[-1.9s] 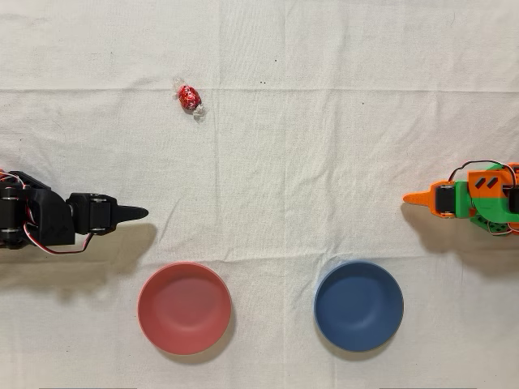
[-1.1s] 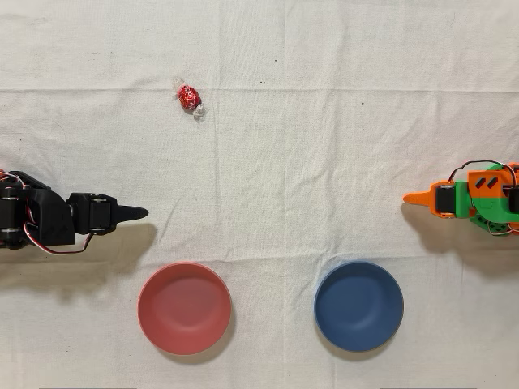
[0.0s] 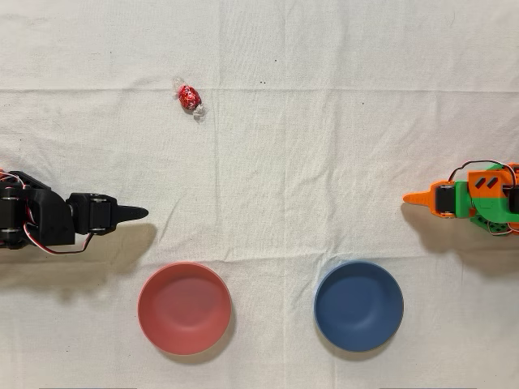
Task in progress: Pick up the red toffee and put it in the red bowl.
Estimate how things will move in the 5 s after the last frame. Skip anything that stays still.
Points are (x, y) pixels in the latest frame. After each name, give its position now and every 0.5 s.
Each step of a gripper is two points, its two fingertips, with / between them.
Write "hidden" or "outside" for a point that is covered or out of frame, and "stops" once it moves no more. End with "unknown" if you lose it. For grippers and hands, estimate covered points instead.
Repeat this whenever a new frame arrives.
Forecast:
gripper: (146, 212)/(146, 212) (146, 212)/(146, 212) (148, 211)/(148, 211) (152, 204)/(152, 204) (163, 155)/(166, 152) (159, 113)/(170, 92) (159, 111)/(171, 83) (163, 116)/(174, 89) (171, 117)/(181, 90) (181, 111)/(192, 85) (187, 106)/(198, 80)

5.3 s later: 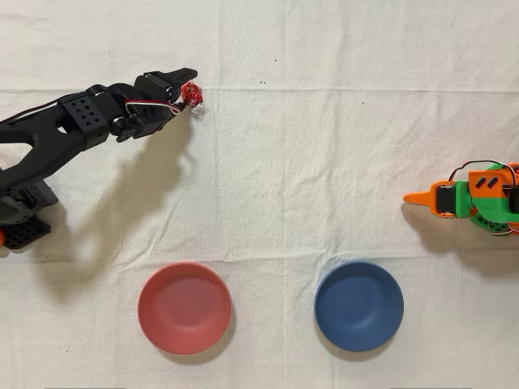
red wrapped toffee: (191, 94) (193, 93) (195, 92) (195, 93) (195, 94) (195, 127) (195, 160) (195, 193) (190, 229) (184, 266) (180, 299)
gripper: (188, 101)/(198, 75) (190, 100)/(201, 74) (191, 103)/(200, 80) (194, 100)/(199, 86) (193, 106)/(198, 92) (191, 122)/(197, 109) (191, 148)/(199, 135) (195, 201)/(205, 190) (183, 254)/(194, 245) (175, 278)/(187, 271) (175, 304)/(188, 298)

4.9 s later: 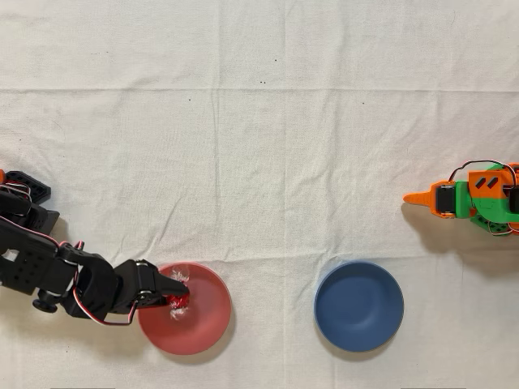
red wrapped toffee: (179, 295) (184, 311) (190, 312) stops
gripper: (175, 299)/(187, 293) (179, 314)/(192, 308) (179, 314)/(202, 305) (177, 317)/(202, 308) (192, 277)/(213, 271) (179, 215)/(193, 209) (172, 201)/(175, 200) (162, 201)/(162, 201) (160, 203)/(160, 203) (148, 206)/(148, 206) (146, 206)/(146, 206)

